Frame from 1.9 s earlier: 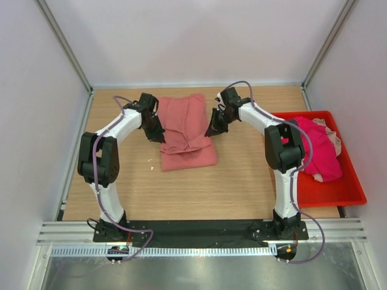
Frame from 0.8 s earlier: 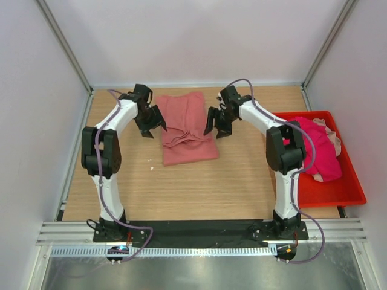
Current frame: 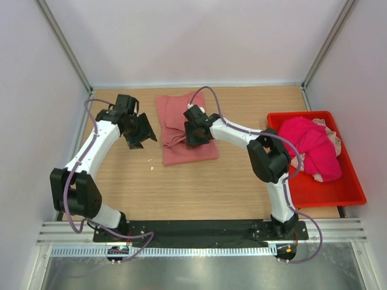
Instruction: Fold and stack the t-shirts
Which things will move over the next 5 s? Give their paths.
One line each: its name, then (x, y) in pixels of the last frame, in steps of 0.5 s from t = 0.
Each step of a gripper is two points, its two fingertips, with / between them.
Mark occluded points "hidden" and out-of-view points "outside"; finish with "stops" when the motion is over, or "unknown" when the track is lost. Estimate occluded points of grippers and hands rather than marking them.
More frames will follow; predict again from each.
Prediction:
salmon pink t-shirt: (186, 129) (186, 129) (186, 129) (186, 129) (186, 129) (186, 129) (186, 128) (186, 127) (185, 131) (184, 140) (184, 140)
robot's left gripper: (145, 146)/(156, 140) (146, 154)/(157, 147) (161, 133)/(172, 126) (160, 127)/(169, 122) (164, 127)/(169, 125) (165, 128)/(165, 127) (158, 130)/(164, 126) (157, 136)/(162, 133) (172, 159)/(174, 157) (165, 167)/(168, 165) (167, 141)/(170, 139)
robot's right gripper: (189, 144)/(198, 143) (176, 117)/(188, 115) (195, 118)/(207, 117) (199, 118)/(207, 119) (199, 122)/(206, 122) (203, 121)/(203, 121) (205, 120)/(209, 121) (209, 128)/(214, 128) (211, 155)/(211, 155) (214, 158)/(214, 158) (201, 133)/(203, 134)

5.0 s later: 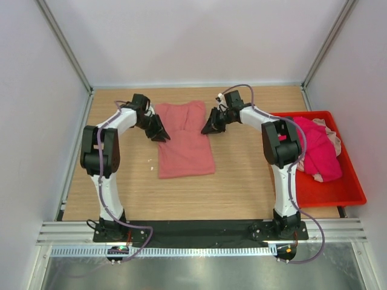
salmon pink t-shirt: (184, 140) (186, 138) (186, 138) (186, 138) (186, 138) (186, 138) (186, 138) (186, 138) (186, 138) (186, 138) (189, 154)
robot's left gripper: (167, 141)/(170, 138) (168, 139)/(176, 133) (164, 131)/(170, 127) (166, 145)/(172, 140) (157, 146)/(167, 140) (158, 175)/(170, 168) (160, 177)/(169, 170) (161, 178)/(169, 172) (163, 177)/(169, 172) (167, 173)/(167, 173) (168, 197)/(168, 197)
robot's right gripper: (202, 132)/(203, 133) (207, 131)/(208, 132) (203, 131)/(206, 132) (206, 141)/(206, 141) (210, 141)/(216, 143) (214, 165)/(222, 168) (212, 166)/(221, 170) (211, 166)/(218, 171) (210, 166)/(216, 171) (212, 169)/(213, 169) (222, 191)/(222, 191)

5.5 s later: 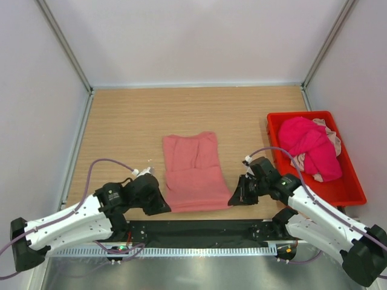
salmon pink t-shirt: (193, 173) (192, 160) (191, 156) stops
robot's left gripper: (170, 208)/(170, 208) (163, 173)/(163, 173) (162, 143)/(162, 143) (155, 132)/(165, 127) (179, 152)/(184, 150) (174, 169)/(178, 167) (176, 156)/(180, 153) (174, 170)/(178, 167) (174, 161)/(178, 158) (171, 166)/(175, 163) (165, 157)/(171, 155)
robot's right gripper: (230, 203)/(230, 203) (223, 167)/(223, 167) (215, 138)/(215, 138) (212, 122)/(221, 125) (201, 132)/(201, 132) (206, 131)/(206, 131) (200, 128)/(205, 131) (214, 140)/(214, 140) (193, 140)/(194, 140) (189, 171)/(189, 171) (200, 137)/(209, 140)

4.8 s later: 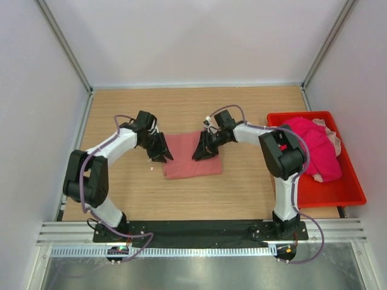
salmon pink t-shirt: (192, 154) (192, 154) (192, 154) (192, 154) (212, 135) (238, 113) (249, 101) (260, 96) (280, 95) stops
robot's left gripper: (168, 161)/(173, 158) (163, 161)/(169, 158) (161, 165)/(167, 162) (158, 167)/(165, 164) (154, 163)/(161, 161) (152, 175)/(158, 172) (149, 179)/(156, 177) (148, 182)/(154, 180) (148, 184)/(154, 182) stops
robot's right gripper: (194, 157)/(196, 159) (207, 132)/(221, 134) (208, 139)/(220, 140) (210, 140)/(212, 140) (223, 122)/(223, 122) (259, 100)/(259, 99) (270, 85)/(271, 85) (276, 83)/(276, 83) (300, 84)/(300, 84) (290, 85)/(291, 85) (294, 84)/(306, 77)

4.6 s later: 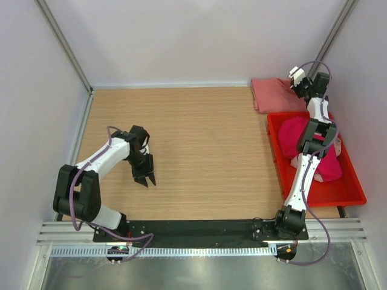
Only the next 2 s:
robot's left gripper: (149, 186)/(155, 184) (150, 186)/(156, 184) (153, 182)/(159, 180) (160, 174)/(170, 169) (163, 170)/(175, 163)
robot's right gripper: (291, 85)/(291, 84) (296, 83)/(310, 78) (289, 67)/(304, 66) (232, 100)/(249, 103) (227, 141)/(243, 147)

